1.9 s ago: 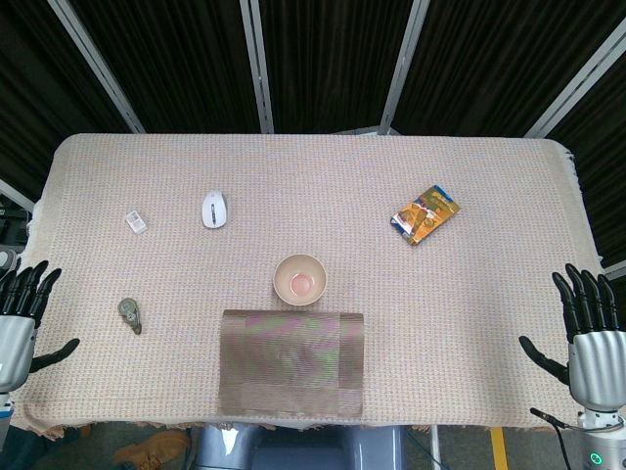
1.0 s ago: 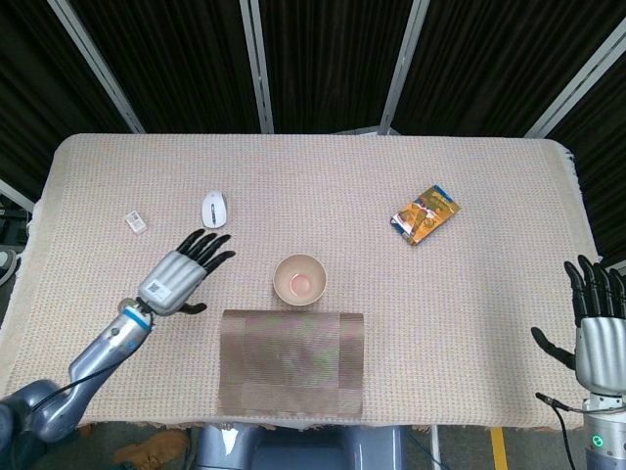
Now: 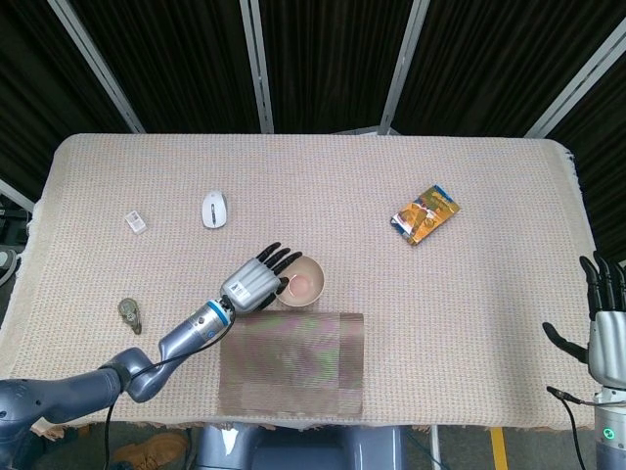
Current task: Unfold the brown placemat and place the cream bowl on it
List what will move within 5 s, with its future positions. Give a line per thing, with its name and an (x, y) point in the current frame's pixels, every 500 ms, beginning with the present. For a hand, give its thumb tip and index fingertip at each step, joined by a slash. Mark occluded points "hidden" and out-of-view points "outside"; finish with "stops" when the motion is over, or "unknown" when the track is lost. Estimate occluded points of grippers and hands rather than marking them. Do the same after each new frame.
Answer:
cream bowl: (298, 281) (267, 261) (180, 235) (152, 250) (152, 246) (153, 252) stops
left robot hand: (275, 296)/(282, 289) (245, 273)/(250, 266) (162, 255)/(166, 242) (140, 277)/(147, 242) (192, 342)/(214, 299) (209, 399)/(239, 368) (216, 412)/(244, 384) (216, 411)/(244, 384) (219, 409)/(246, 384) stops
right robot hand: (545, 324)/(582, 258) (541, 327)/(578, 260) (535, 332)/(568, 264) (533, 331)/(566, 262) (536, 333)/(571, 264) (540, 333)/(577, 264) stops

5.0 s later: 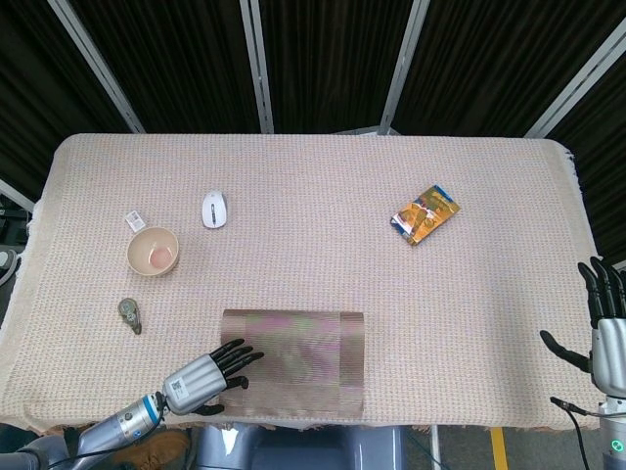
brown placemat: (291, 363) (292, 362) (292, 361) (291, 360) (292, 358) (293, 333) (288, 317) (280, 315) stops
left robot hand: (223, 407)/(246, 387) (229, 400)/(245, 390) (229, 393)/(240, 387) (229, 385)/(234, 380) (246, 345)/(251, 340) (242, 271)/(246, 265) (222, 232)/(223, 201) (172, 254)/(167, 186) (104, 298)/(86, 226) (85, 314)/(66, 242) (84, 312)/(65, 240)
right robot hand: (542, 332)/(580, 263) (542, 333)/(578, 264) (542, 333)/(578, 264) (541, 333)/(577, 264) (542, 332)/(578, 262) (546, 328)/(584, 259) (546, 326)/(583, 259) (524, 335)/(543, 268) (458, 364)/(425, 306) (402, 401)/(348, 364) (372, 390)/(329, 365)

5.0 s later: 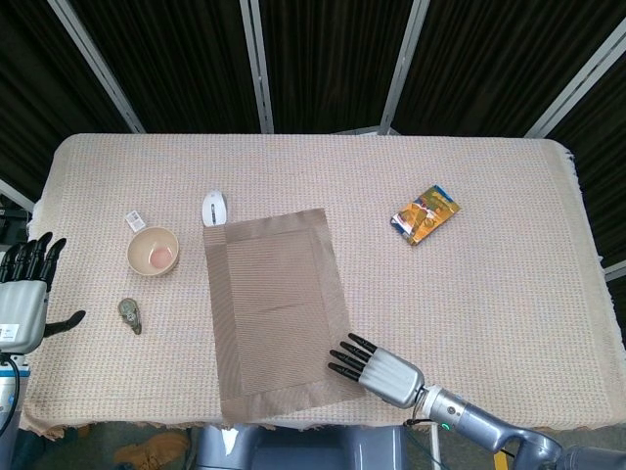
brown placemat: (280, 315) (280, 315) (280, 315) (282, 318) (292, 329) (313, 326) (341, 304) (350, 292) stops
left robot hand: (84, 312)/(65, 240) (84, 311)/(65, 239) (82, 309)/(63, 237) (83, 309)/(64, 237) (83, 310)/(64, 237) (83, 310)/(65, 238) (84, 310)/(66, 239) (88, 310)/(71, 239) (120, 314)/(118, 245) (188, 334)/(205, 285) (233, 348)/(256, 314)
right robot hand: (372, 390)/(329, 365) (358, 392)/(316, 369) (349, 391)/(306, 367) (340, 387)/(302, 358) (333, 370)/(308, 343) (365, 342)/(338, 318) (379, 292)/(358, 278) (401, 274)/(374, 251) (467, 290)/(466, 232) (502, 318)/(522, 251) (510, 328)/(538, 262)

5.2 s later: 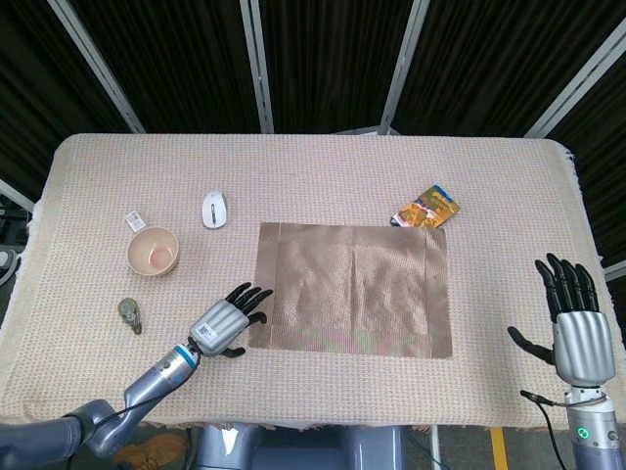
brown placemat: (351, 290) (351, 290) (350, 291) (339, 302) (312, 322) (297, 330) (295, 333) stops
left robot hand: (244, 351)/(265, 321) (253, 346)/(271, 323) (258, 342)/(269, 331) (256, 353)/(261, 349) (225, 374)/(229, 371) (202, 373)/(207, 369) (202, 380)/(207, 377) (188, 368)/(201, 342) (153, 325)/(170, 270) (136, 290)/(146, 256) (137, 280)/(141, 266)

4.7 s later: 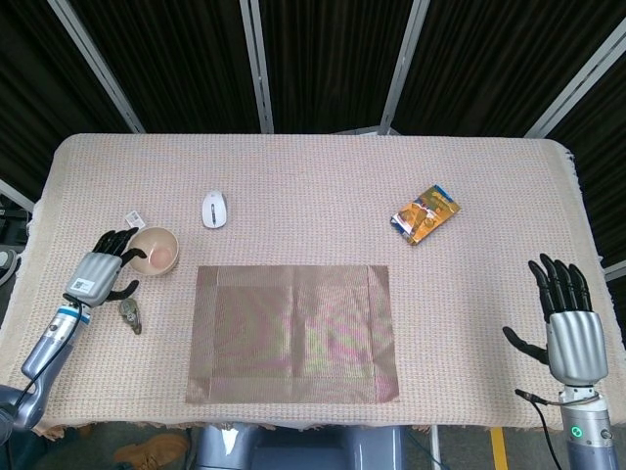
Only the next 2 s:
cream bowl: (153, 252) (150, 254) (192, 265) (251, 295) (275, 316)
left robot hand: (137, 282)/(146, 257) (137, 279)/(138, 272) (175, 291)/(177, 284) (229, 320)/(233, 313) (248, 344)/(265, 318)
right robot hand: (505, 328)/(530, 261) (505, 328)/(531, 261) (506, 328)/(534, 261) (511, 327)/(541, 260) (515, 327)/(546, 260)

